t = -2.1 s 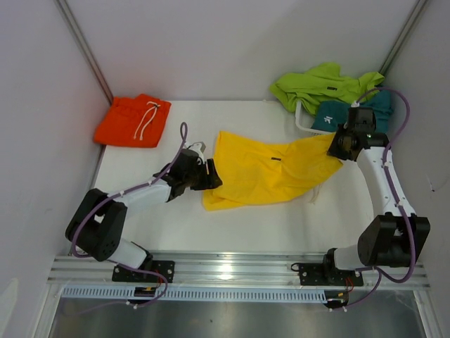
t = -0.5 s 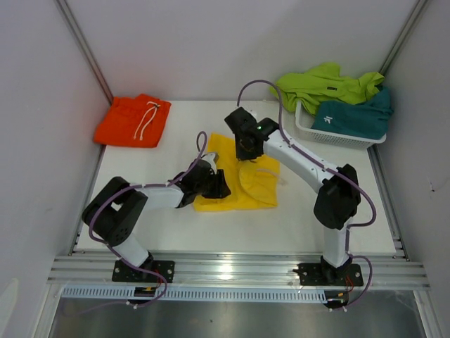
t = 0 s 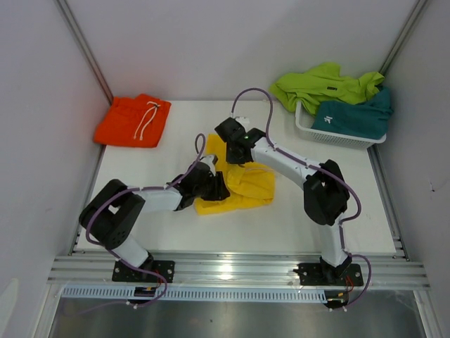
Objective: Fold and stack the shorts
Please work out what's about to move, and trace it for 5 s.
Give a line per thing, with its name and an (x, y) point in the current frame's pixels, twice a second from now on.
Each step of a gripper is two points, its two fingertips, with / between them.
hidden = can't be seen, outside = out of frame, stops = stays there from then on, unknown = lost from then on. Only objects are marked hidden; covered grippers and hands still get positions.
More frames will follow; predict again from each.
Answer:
yellow shorts: (234, 178) (232, 176) (229, 175) (229, 175) (228, 173) stops
robot's left gripper: (220, 194)/(229, 194) (201, 202)/(207, 202) (193, 205)/(196, 204) (192, 206)/(196, 205) (193, 206)/(196, 205) (197, 181)/(202, 180) (203, 172)/(209, 171) (207, 179)/(212, 178) (209, 183)/(212, 183) (203, 182)/(211, 181) (200, 191)/(219, 188)
robot's right gripper: (234, 161)/(235, 161) (233, 163)/(234, 163) (228, 160)/(229, 160) (223, 157)/(229, 157) (200, 161)/(216, 162) (230, 147)/(242, 151) (224, 145)/(230, 147) (212, 151)/(214, 152) (211, 151)/(214, 152) (232, 130)/(243, 134) (258, 142)/(273, 148)

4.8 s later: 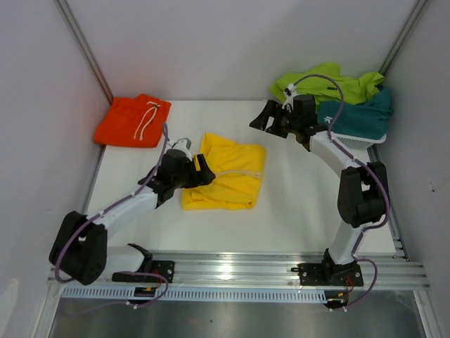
yellow shorts: (225, 174) (226, 173) (226, 173) (226, 173) (226, 172) (229, 177) (235, 183) (238, 183) (238, 183) (233, 173) (224, 159)
robot's left gripper: (197, 179)/(214, 176) (202, 208)/(220, 203) (208, 217)/(225, 207) (213, 207)/(225, 193) (216, 198)/(223, 186) (211, 181)/(211, 181) (216, 179)/(216, 179) (214, 181)/(214, 181) (214, 181)/(214, 181) (213, 181)/(213, 181) (207, 153)/(207, 153)
robot's right gripper: (251, 126)/(265, 130) (256, 151)/(270, 157) (253, 152)/(264, 158) (253, 152)/(264, 158) (259, 160)/(259, 160) (257, 184)/(257, 184) (253, 198)/(269, 201) (265, 193)/(282, 198) (257, 180)/(269, 185) (263, 183)/(263, 183) (247, 156)/(247, 156)

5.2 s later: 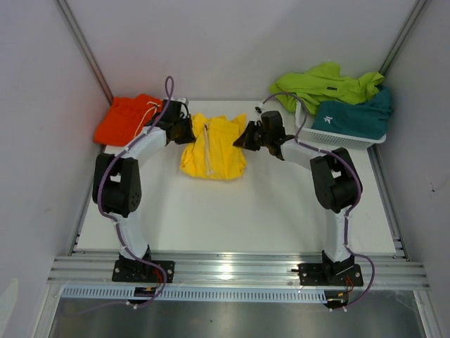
yellow shorts: (214, 148) (183, 127) (165, 111) (158, 108) (143, 109) (134, 107) (134, 118) stops
robot's left gripper: (195, 141)/(195, 141) (171, 111)/(171, 111) (146, 99)/(146, 99) (140, 96)/(140, 96) (123, 97)/(123, 97) (113, 95)/(113, 95) (100, 107)/(116, 95) (102, 107)/(120, 95) (110, 128)/(128, 112) (130, 152)/(149, 139) (137, 183)/(155, 173)
robot's right gripper: (234, 144)/(234, 144) (201, 130)/(201, 130) (186, 116)/(186, 116) (184, 111)/(188, 115) (190, 115)/(199, 125) (183, 118)/(194, 125) (188, 124)/(199, 130) (195, 125)/(207, 131) (227, 126)/(242, 128) (270, 151)/(290, 152) (292, 180)/(313, 182)

